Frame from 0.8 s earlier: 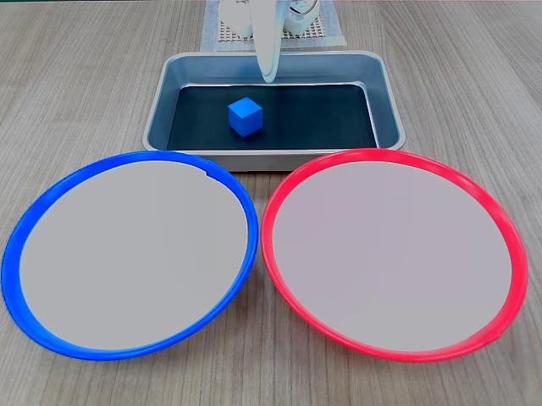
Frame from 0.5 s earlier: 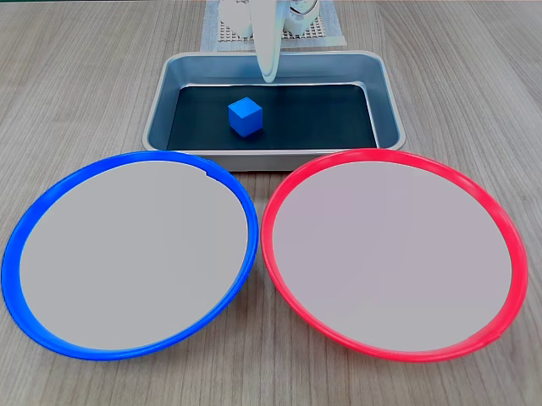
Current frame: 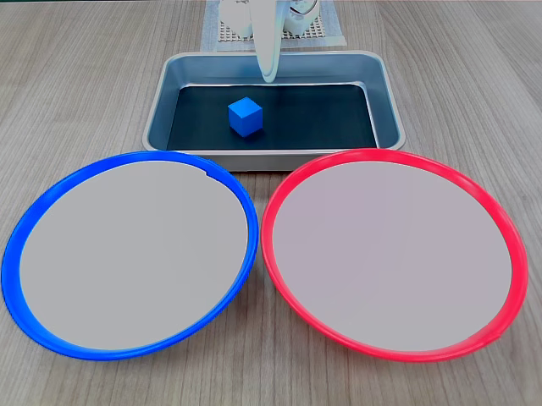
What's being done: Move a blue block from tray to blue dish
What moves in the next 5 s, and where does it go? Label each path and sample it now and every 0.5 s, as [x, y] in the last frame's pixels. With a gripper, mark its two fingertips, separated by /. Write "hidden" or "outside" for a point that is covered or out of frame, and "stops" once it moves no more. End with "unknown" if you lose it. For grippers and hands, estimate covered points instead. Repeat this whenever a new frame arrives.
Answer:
blue block: [246, 117] [246, 117] [246, 117] [245, 114] [244, 111] [228, 116] [153, 153] [137, 238] [143, 282] stops
white robot gripper: [267, 74]/[269, 81] [261, 75]/[264, 82] [202, 31]/[198, 40] [219, 61]/[210, 61] [237, 90]/[222, 83] [234, 121]/[218, 107] [151, 158]/[151, 145] [63, 184]/[88, 171] outside [271, 73]/[274, 80] [266, 74]/[270, 81]

